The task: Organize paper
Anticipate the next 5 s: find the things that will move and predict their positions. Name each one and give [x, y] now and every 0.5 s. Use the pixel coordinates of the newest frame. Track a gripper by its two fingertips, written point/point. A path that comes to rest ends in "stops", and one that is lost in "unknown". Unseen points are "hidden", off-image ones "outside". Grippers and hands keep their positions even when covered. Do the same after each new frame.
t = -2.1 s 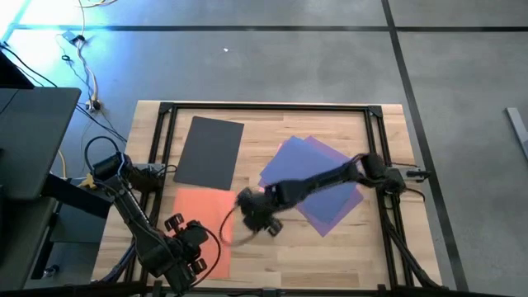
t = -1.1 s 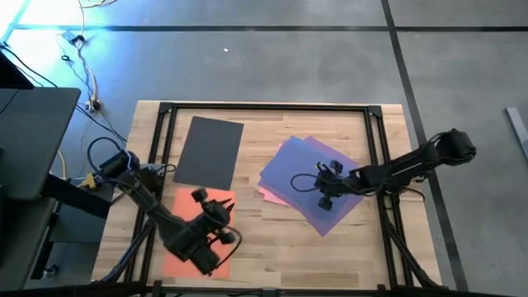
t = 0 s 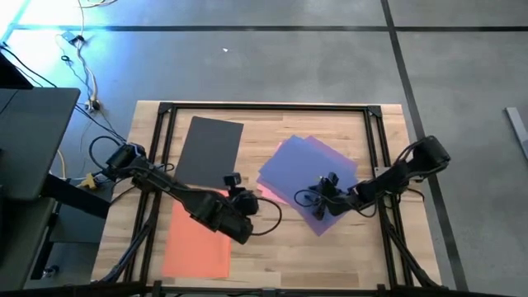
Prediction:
blue paper sheet: [309, 181] [308, 184] [308, 184] [308, 185] [308, 185] [308, 186] [308, 187] [309, 189] [310, 191] [312, 196] [313, 198]
slate blue paper sheet: [309, 183] [308, 186] [308, 187] [308, 187] [308, 188] [308, 189] [309, 191] [310, 193] [310, 196] [311, 201] [312, 203]
robot's left gripper: [254, 192]/[254, 195] [255, 193]/[255, 196] [256, 192]/[256, 195] [257, 188]/[258, 191] [257, 188]/[258, 191] [276, 201]/[276, 204] [279, 200]/[277, 208] [276, 198]/[275, 204] [274, 194]/[274, 194] stops
robot's right gripper: [306, 196]/[309, 189] [307, 195]/[307, 195] [309, 209]/[309, 205] [310, 212]/[312, 203] [311, 209]/[311, 209] [309, 210]/[309, 210] [309, 210]/[309, 210] [308, 210]/[308, 210] [308, 218]/[308, 216] [312, 238]/[311, 225] [328, 240]/[326, 232]

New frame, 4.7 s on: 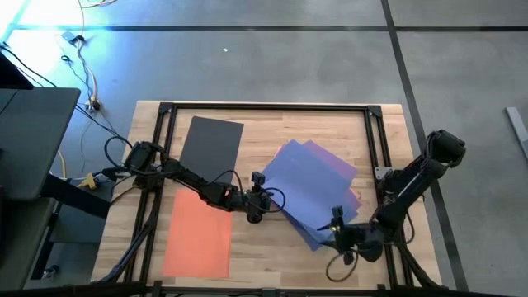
blue paper sheet: [307, 182] [307, 182] [298, 175] [289, 167] [280, 149] [282, 152] [282, 155] [281, 156] [281, 156] [280, 155] [276, 154]
robot's left gripper: [274, 194]/[274, 194] [274, 194]/[274, 194] [273, 195]/[273, 196] [242, 161]/[245, 167] [232, 161]/[236, 168] [229, 159]/[233, 166] [218, 167]/[218, 167] [220, 168]/[220, 168] [224, 167]/[224, 167] [230, 166]/[230, 166] [229, 166]/[229, 166]
robot's right gripper: [320, 243]/[317, 231] [325, 236]/[324, 228] [312, 224]/[312, 222] [291, 182]/[291, 182] [279, 149]/[279, 149] [272, 162]/[272, 162] [273, 171]/[273, 171] [272, 173]/[272, 173] [272, 173]/[272, 173] [270, 169]/[270, 169] [264, 175]/[268, 167]

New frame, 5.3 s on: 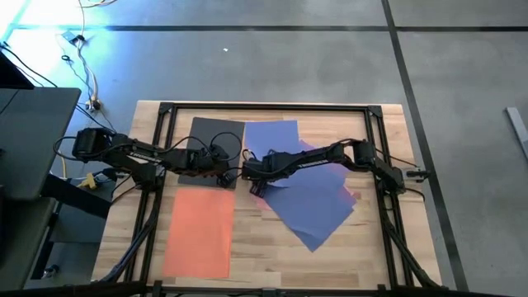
blue paper sheet: [272, 153] [275, 151] [277, 148] [278, 148] [277, 148] [278, 149] [286, 158] [286, 158] [282, 157] stops
blue paper sheet: [308, 198] [309, 198] [309, 198] [309, 198] [309, 199] [307, 203] [318, 229] [334, 240] [332, 234] stops
slate blue paper sheet: [308, 201] [309, 201] [309, 201] [309, 201] [309, 201] [307, 203] [314, 218] [328, 225] [328, 219] stops
purple paper sheets: [306, 188] [309, 188] [309, 188] [309, 188] [309, 189] [309, 192] [320, 216] [333, 231] [335, 228] stops
pink paper sheets: [301, 186] [303, 186] [303, 186] [303, 186] [303, 186] [301, 189] [313, 213] [326, 232] [327, 223] stops
robot's left gripper: [229, 166]/[229, 166] [229, 167]/[229, 167] [229, 167]/[229, 167] [227, 169]/[227, 169] [248, 165]/[248, 165] [265, 170]/[265, 170] [267, 173]/[267, 173] stops
robot's right gripper: [258, 179]/[263, 169] [261, 171]/[266, 162] [254, 175]/[259, 166] [261, 180]/[263, 169] [306, 200]/[310, 192] [312, 206]/[317, 198] [325, 232]/[329, 223] [340, 243]/[345, 235] [339, 239]/[344, 231] [339, 237]/[344, 229] [326, 246]/[326, 233]

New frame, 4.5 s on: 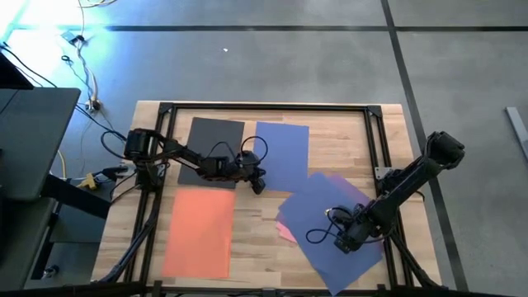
blue paper sheet: [332, 233] [332, 233] [332, 233] [332, 232] [325, 224] [308, 205] [290, 186] [290, 148] [299, 117] [296, 115] [280, 130]
robot's left gripper: [266, 172]/[266, 172] [269, 174]/[269, 174] [264, 169]/[264, 169] [264, 169]/[264, 169] [265, 171]/[265, 171] [262, 168]/[262, 168] [253, 171]/[253, 171] [252, 170]/[252, 170] [241, 166]/[241, 166] [229, 166]/[229, 166] [215, 161]/[215, 161]
robot's right gripper: [339, 237]/[344, 229] [326, 246]/[326, 233] outside/[332, 287] [333, 295]/[329, 284] [334, 285]/[334, 285] [310, 234]/[310, 234] [285, 164]/[285, 164] [288, 122]/[288, 122] [311, 79]/[311, 79] [280, 123]/[280, 123] [254, 145]/[254, 145]

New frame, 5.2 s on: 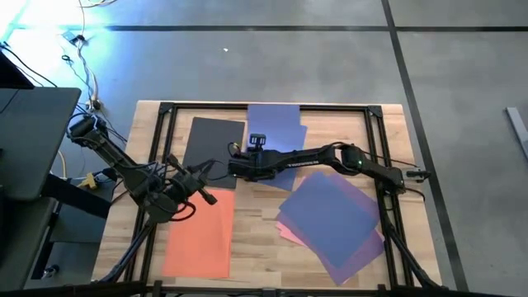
robot's left gripper: [214, 159]/[214, 159] [219, 158]/[219, 158] [219, 158]/[219, 158] [220, 159]/[220, 159] [222, 162]/[222, 162] [237, 176]/[237, 176] [258, 176]/[259, 182] [253, 162]/[253, 168] [249, 158]/[249, 158] stops
robot's right gripper: [250, 151]/[250, 151] [262, 158]/[262, 158] [250, 161]/[250, 161] [244, 167]/[245, 164] [249, 175]/[251, 166] [280, 187]/[281, 179] [287, 191]/[290, 186] [285, 193]/[287, 187] [283, 192]/[285, 186] [277, 180]/[279, 176] [290, 189]/[291, 186]

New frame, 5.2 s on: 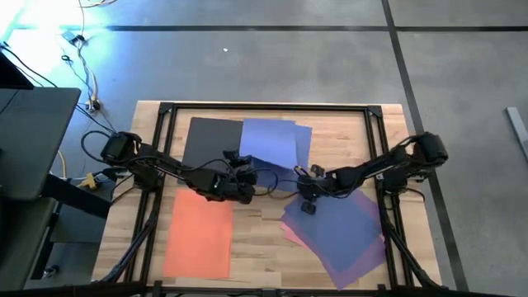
blue paper sheet: [269, 142] [266, 142] [262, 144] [262, 144] [262, 144] [261, 145] [261, 146] [263, 148] [272, 149] [281, 148] [281, 151]
robot's left gripper: [251, 156]/[251, 156] [251, 154]/[251, 154] [249, 153]/[249, 153] [249, 152]/[249, 152] [249, 152]/[249, 152] [250, 154]/[250, 154] [252, 159]/[252, 159] [254, 162]/[254, 162] [259, 163]/[259, 163] [260, 164]/[260, 164] [258, 174]/[258, 174]
robot's right gripper: [299, 192]/[299, 190] [295, 179]/[297, 177] [294, 182]/[296, 180] [296, 181]/[298, 177] [310, 176]/[315, 167] [296, 178]/[303, 165] [286, 177]/[289, 170] [292, 168]/[292, 168] [294, 164]/[294, 164] [299, 168]/[299, 168] [293, 172]/[293, 172]

